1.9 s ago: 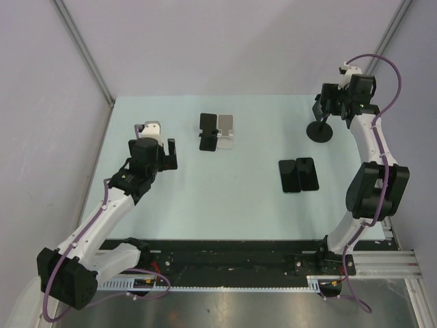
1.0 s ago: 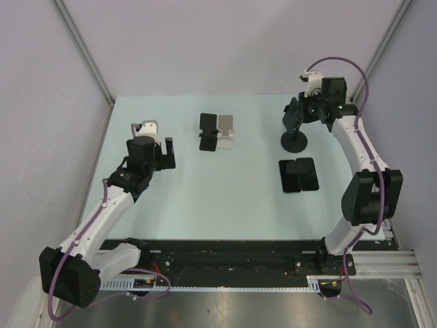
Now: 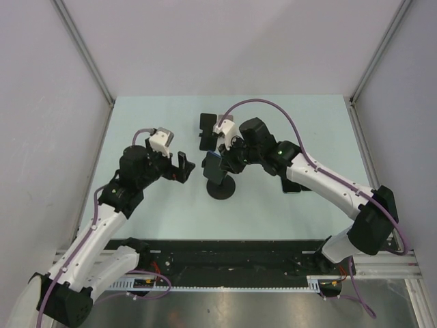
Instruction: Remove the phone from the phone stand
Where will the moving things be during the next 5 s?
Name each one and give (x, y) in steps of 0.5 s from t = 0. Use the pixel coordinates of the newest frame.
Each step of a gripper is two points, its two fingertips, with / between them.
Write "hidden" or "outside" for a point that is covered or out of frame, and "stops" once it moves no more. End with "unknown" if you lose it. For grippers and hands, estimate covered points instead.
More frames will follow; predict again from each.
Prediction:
dark phone with blue edge: (214, 167) (212, 167) (212, 166) (213, 166) (215, 168) (215, 177) (216, 179) (217, 177) (219, 174) (221, 170) (223, 167)
black round-base phone stand: (220, 180) (218, 179) (218, 177) (218, 177) (219, 179) (220, 187) (221, 188) (222, 187) (224, 184) (226, 181) (229, 177)
robot's left gripper: (173, 155)/(194, 164) (191, 160)/(206, 172) (200, 163)/(201, 164) (201, 163)/(201, 163) (203, 163)/(203, 163) (191, 157)/(196, 159) (193, 159)/(206, 172) (199, 165)/(207, 175) (208, 169)/(208, 170) (209, 166)/(209, 166) (212, 162)/(212, 162)
robot's right gripper: (220, 166)/(221, 164) (216, 166)/(217, 164) (216, 165)/(217, 163) (219, 165)/(220, 163) (221, 166)/(221, 164) (222, 180)/(223, 178) (223, 176)/(224, 174) (224, 175)/(225, 173) (225, 172)/(225, 170) (226, 170)/(227, 169) (228, 168)/(229, 166)

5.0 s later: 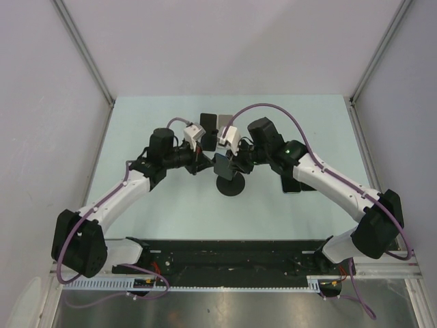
dark phone with blue edge: (223, 167) (225, 173) (222, 185) (219, 172) (219, 170) (216, 178) (214, 176) (199, 145) (195, 136) stops
robot's left gripper: (212, 162)/(212, 162) (199, 157)/(199, 157) (184, 150)/(193, 152) (180, 136)/(200, 149) (198, 147)/(210, 169) (217, 167)/(218, 178) (218, 172)/(218, 172) (197, 138)/(197, 138) (191, 128)/(191, 128) (196, 129)/(196, 129) (197, 129)/(198, 129)
robot's right gripper: (228, 168)/(229, 166) (230, 179)/(230, 177) (229, 182)/(229, 180) (227, 166)/(228, 164) (227, 166)/(227, 164) (225, 174)/(225, 172) (224, 173)/(224, 168) (218, 154)/(229, 130) (194, 150)/(212, 127) (188, 149)/(208, 129) (193, 145)/(208, 132)

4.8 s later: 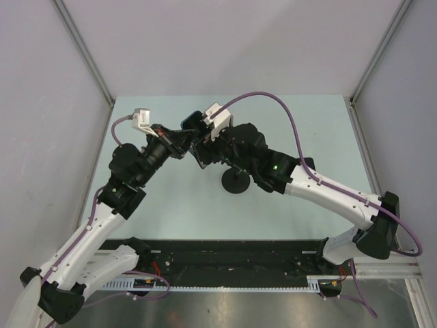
dark phone with blue edge: (198, 135) (199, 135) (245, 130) (279, 137) (277, 160) (272, 174) (270, 176) stops
robot's left gripper: (197, 129)/(197, 129) (195, 127)/(198, 127) (173, 121)/(188, 123) (158, 133)/(177, 134) (162, 143)/(182, 145) stops
robot's right gripper: (190, 148)/(209, 131) (195, 146)/(212, 131) (232, 136)/(251, 128) (273, 138)/(292, 135) (267, 166)/(284, 165) (263, 182)/(279, 180) (262, 179)/(279, 178) (261, 181)/(280, 179) (261, 181)/(281, 177) (265, 178)/(284, 174) (261, 170)/(282, 169)

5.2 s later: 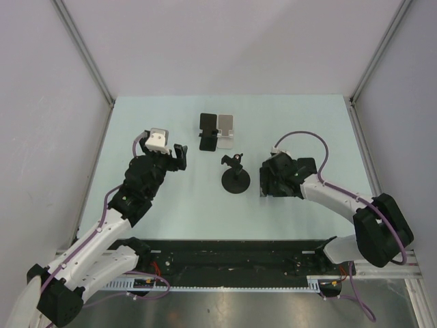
black round-base phone stand: (236, 175) (236, 175) (236, 175) (236, 175) (236, 175) (236, 175) (236, 175) (229, 172) (203, 160) (179, 141) (186, 130)
robot's left gripper: (165, 142)/(186, 146) (166, 143)/(187, 147) (166, 143)/(187, 147) (167, 143)/(188, 147) (175, 145)/(196, 151) (200, 153)/(218, 166) (217, 154)/(227, 161) (225, 158)/(225, 158) (186, 140)/(186, 140) (166, 125)/(166, 125) (175, 116)/(175, 116)
robot's right gripper: (263, 192)/(282, 192) (260, 197)/(279, 198) (259, 195)/(278, 196) (259, 193)/(279, 194) (262, 183)/(282, 185) (282, 161)/(306, 161) (301, 153)/(327, 156) (307, 153)/(335, 156) (312, 153)/(339, 157) (314, 154)/(342, 158) (316, 153)/(344, 158)

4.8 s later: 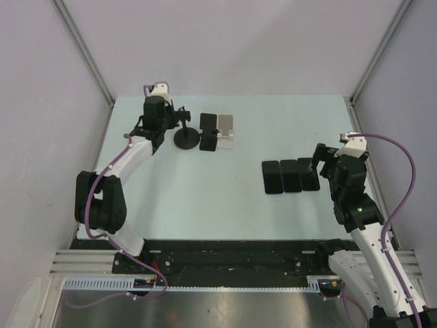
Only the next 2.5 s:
robot's left gripper: (173, 116)/(173, 116) (174, 114)/(178, 114) (159, 104)/(182, 102) (142, 110)/(168, 108) (114, 138)/(141, 133) (100, 150)/(127, 143)
robot's right gripper: (316, 153)/(343, 158) (317, 153)/(345, 158) (317, 148)/(346, 151) (319, 138)/(351, 131) (324, 135)/(356, 133) (325, 135)/(358, 134)

